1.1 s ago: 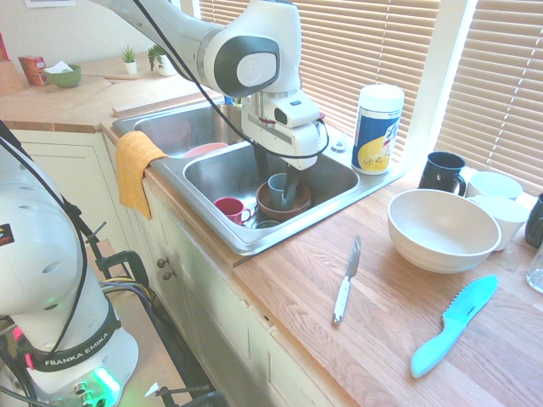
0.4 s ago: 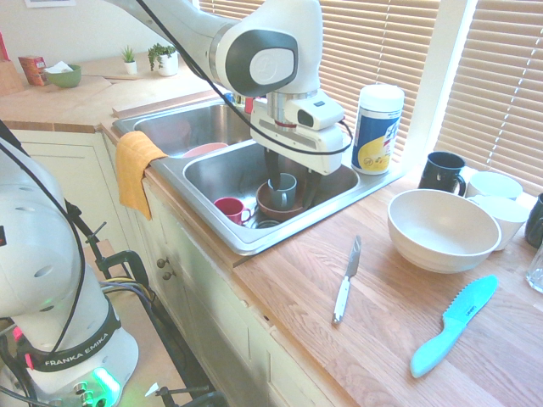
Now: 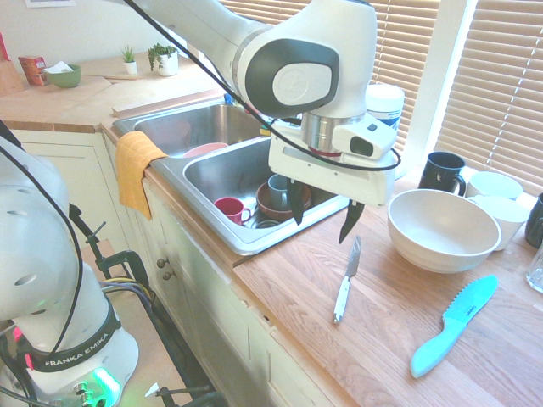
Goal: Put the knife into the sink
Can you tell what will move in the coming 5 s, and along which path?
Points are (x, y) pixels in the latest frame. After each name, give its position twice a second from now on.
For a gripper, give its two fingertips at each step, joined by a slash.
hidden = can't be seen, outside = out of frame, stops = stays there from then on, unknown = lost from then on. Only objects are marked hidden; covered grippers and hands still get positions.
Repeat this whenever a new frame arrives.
silver knife with white handle: (348, 279) (348, 279) (348, 279) (348, 279) (348, 279) (348, 278) (349, 276) (346, 269) (330, 234) (303, 188) (278, 172)
white gripper with black fingers: (299, 225)/(339, 243) (307, 252)/(353, 272) (310, 268)/(356, 288) (312, 281)/(356, 301) (313, 293)/(356, 314) (324, 298)/(346, 309) (330, 301)/(342, 307) (328, 293)/(337, 298) (311, 252)/(320, 257) (281, 199)/(287, 204) (252, 183)/(257, 187)

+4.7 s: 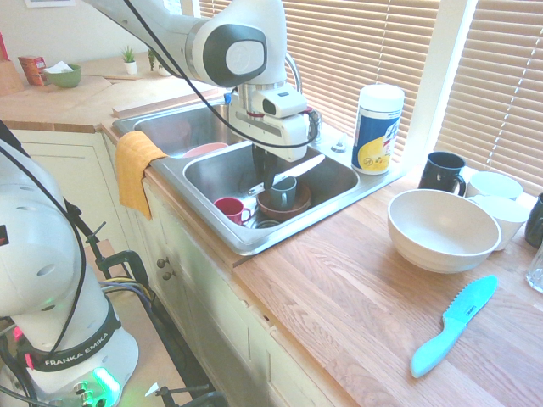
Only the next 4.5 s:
silver knife with white handle: (287, 175) (271, 170) (277, 175) (287, 190) (294, 202) (296, 213) hidden hidden hidden hidden
white gripper with black fingers: (261, 185)/(266, 190) (244, 181)/(249, 185) (251, 186)/(256, 190) (264, 201)/(268, 205) (272, 212)/(275, 216) (276, 222)/(279, 226) (277, 228)/(280, 232) (275, 227)/(283, 236) (271, 221)/(288, 242) (271, 209)/(289, 229)

